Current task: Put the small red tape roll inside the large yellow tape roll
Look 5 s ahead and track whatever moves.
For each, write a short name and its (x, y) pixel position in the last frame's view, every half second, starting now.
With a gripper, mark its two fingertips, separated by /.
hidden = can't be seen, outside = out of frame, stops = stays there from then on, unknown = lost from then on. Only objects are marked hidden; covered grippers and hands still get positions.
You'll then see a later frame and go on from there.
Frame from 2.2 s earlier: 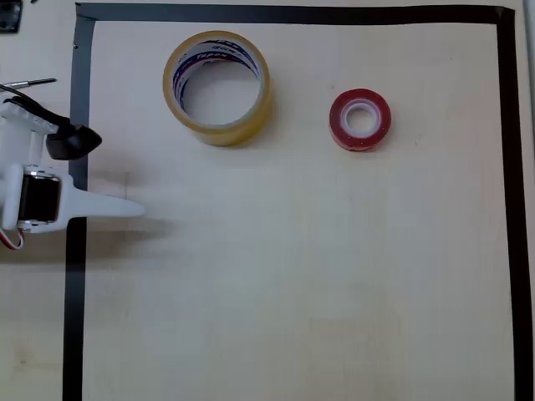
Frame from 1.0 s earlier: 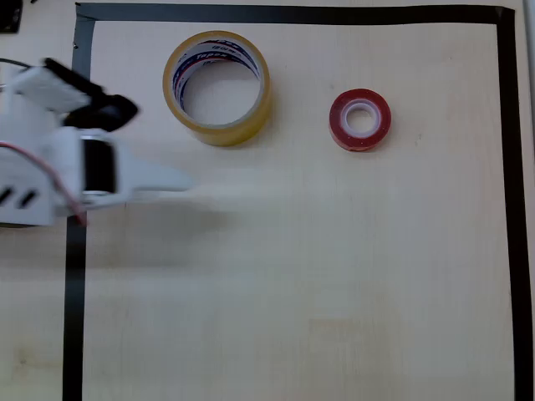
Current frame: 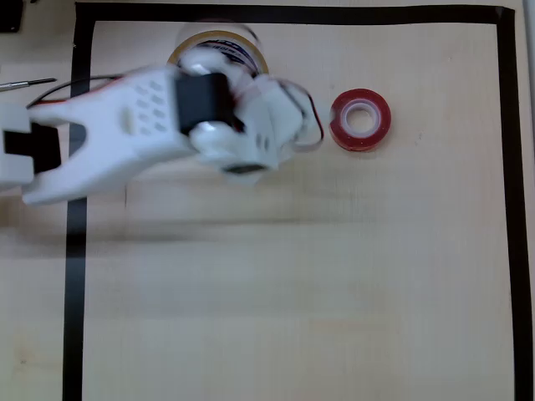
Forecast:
small red tape roll: (359, 120) (359, 120) (359, 120) (359, 120) (359, 121) (359, 122) (363, 153) (362, 173) (347, 182) (332, 190) (324, 195)
gripper: (288, 158)/(321, 132) (350, 142)/(384, 116) (390, 143)/(424, 133) (380, 93)/(412, 84) (369, 91)/(403, 83) (368, 101)/(402, 94) (367, 137)/(402, 135) (358, 188)/(394, 193) (336, 184)/(373, 189) (317, 213)/(354, 222) (307, 185)/(348, 184)

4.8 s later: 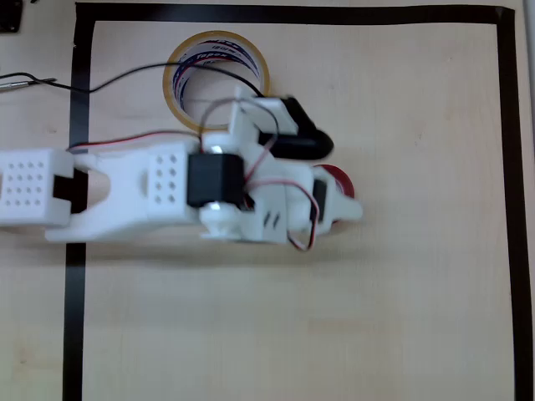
gripper: (314, 213)/(353, 219) (289, 176)/(330, 173) (280, 195)/(320, 194) (288, 197)/(324, 196) (277, 205)/(313, 205) (277, 203)/(314, 200) (275, 202)/(312, 198) (304, 192)/(343, 182) (355, 199)/(394, 190) (356, 169)/(394, 165) (317, 186)/(354, 190)

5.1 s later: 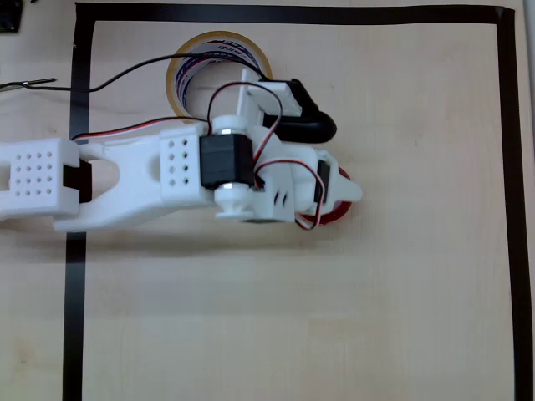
small red tape roll: (323, 194) (292, 228) hidden (273, 248) (273, 248) (280, 239) (286, 248) (281, 203) (224, 90) (218, 81) (225, 92)
gripper: (316, 191)/(353, 196) (289, 243)/(325, 254) (277, 250)/(316, 258) (270, 239)/(316, 244) (243, 239)/(284, 244) (245, 240)/(279, 244) (255, 249)/(267, 251) (249, 208)/(262, 208) (187, 104)/(200, 101) (186, 91)/(198, 88) (190, 99)/(211, 93)

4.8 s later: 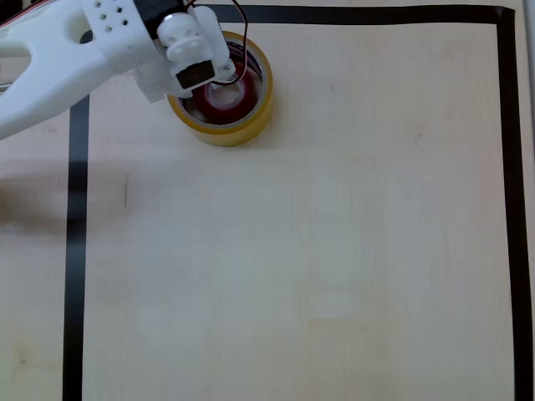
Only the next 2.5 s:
gripper: (188, 97)/(205, 92) (213, 61)/(234, 52) (188, 141)/(205, 142) (127, 221)/(131, 232) (129, 208)/(149, 218) (120, 207)/(143, 215)

